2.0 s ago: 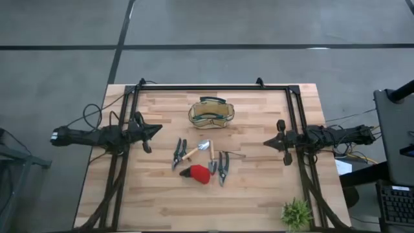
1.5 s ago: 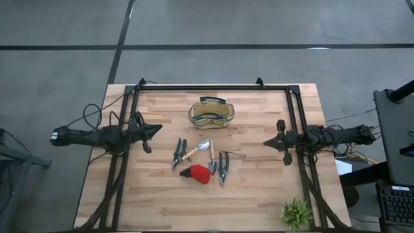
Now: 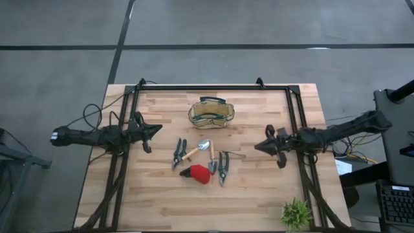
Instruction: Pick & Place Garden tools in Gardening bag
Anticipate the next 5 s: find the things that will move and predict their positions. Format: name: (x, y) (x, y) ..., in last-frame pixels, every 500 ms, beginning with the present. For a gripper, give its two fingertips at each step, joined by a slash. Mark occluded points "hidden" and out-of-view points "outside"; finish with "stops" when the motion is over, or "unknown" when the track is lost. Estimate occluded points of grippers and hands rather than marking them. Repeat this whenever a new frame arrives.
red spray bottle: (197, 173) (197, 173) (197, 173) (197, 173) (197, 173) (199, 172) (202, 142) (208, 109) (210, 104) (209, 108) (207, 112)
robot's right gripper: (254, 148)/(253, 148) (224, 166)/(223, 157) (205, 175)/(204, 163) (197, 179)/(196, 168) (198, 178)/(197, 170) (201, 172)/(201, 172) (204, 144)/(204, 143) (209, 113)/(209, 112) (212, 111)/(212, 110) (212, 112)/(212, 108) (210, 115)/(210, 107)

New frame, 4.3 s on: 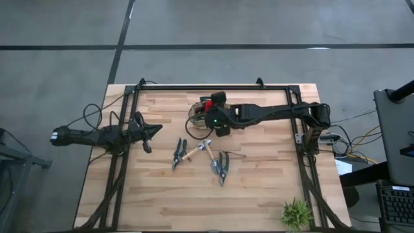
red spray bottle: (210, 106) (208, 111) (207, 115) stops
green-handled pruning shears: (223, 168) (223, 168) (223, 168) (223, 168) (223, 168) (223, 168) (223, 168) (224, 167) (225, 166) (235, 143) (237, 124)
robot's right gripper: (212, 112)/(212, 109) (212, 113)/(210, 106) (207, 124)/(208, 116) (212, 139)/(213, 130) (233, 154)/(232, 146) (238, 158)/(238, 152) (237, 158)/(236, 155) (236, 156)/(236, 156) (239, 148)/(239, 148) (243, 135)/(243, 135) (245, 110)/(245, 110)

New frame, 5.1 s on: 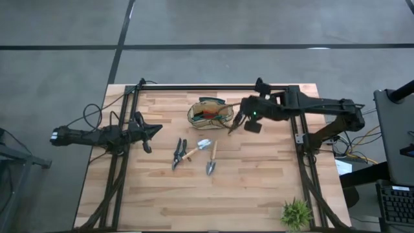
green-handled pruning shears: (237, 121) (245, 103) (230, 108) (239, 105) (245, 97) (240, 99) (235, 100) (231, 101) (229, 102) (229, 106) (228, 109)
robot's right gripper: (247, 104)/(247, 104) (247, 91)/(247, 91) (238, 89)/(238, 89) (246, 87)/(246, 87) (244, 84)/(244, 84) (235, 83)/(235, 83) (231, 83)/(231, 83) (232, 89)/(232, 89) (232, 90)/(232, 90) (233, 96)/(233, 96) (231, 96)/(231, 96)

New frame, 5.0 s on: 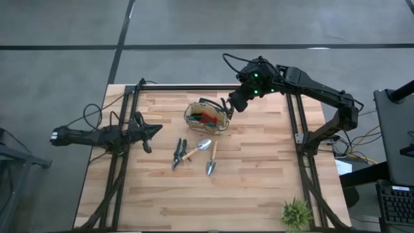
green-handled pruning shears: (228, 109) (234, 115) (234, 124) (222, 115) (220, 118) (216, 123) (231, 125) (233, 117) (233, 110) (231, 109) (226, 108)
robot's right gripper: (231, 96)/(231, 96) (239, 105)/(239, 105) (233, 105)/(233, 105) (227, 101)/(227, 101) (223, 103)/(223, 103) (221, 109)/(221, 109) (236, 114)/(236, 114) (234, 102)/(234, 102) (237, 95)/(237, 95) (235, 94)/(235, 94) (225, 93)/(225, 93)

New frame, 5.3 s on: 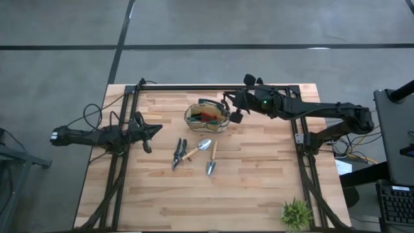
green-handled pruning shears: (226, 107) (226, 108) (226, 109) (231, 111) (230, 111) (225, 111) (223, 111) (222, 110) (221, 110) stops
robot's right gripper: (224, 93)/(224, 93) (223, 93)/(223, 93) (225, 94)/(225, 94) (236, 97)/(236, 97) (244, 96)/(244, 96) (225, 94)/(225, 94) (223, 92)/(223, 92) (220, 96)/(220, 96) stops

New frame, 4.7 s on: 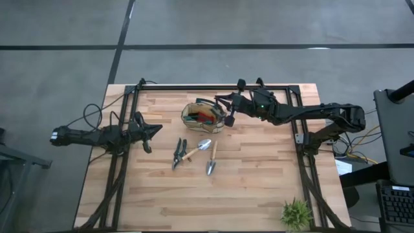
green-handled pruning shears: (217, 111) (218, 111) (219, 111) (219, 112) (222, 113) (226, 114) (228, 116) stops
robot's right gripper: (215, 97)/(215, 97) (218, 96)/(218, 96) (218, 95)/(218, 95) (219, 100)/(220, 100) (232, 103)/(232, 103) (232, 111)/(232, 111) (235, 102)/(235, 102) (236, 103)/(236, 103) (240, 101)/(242, 98) (243, 109)/(245, 102) (230, 150)/(229, 144)

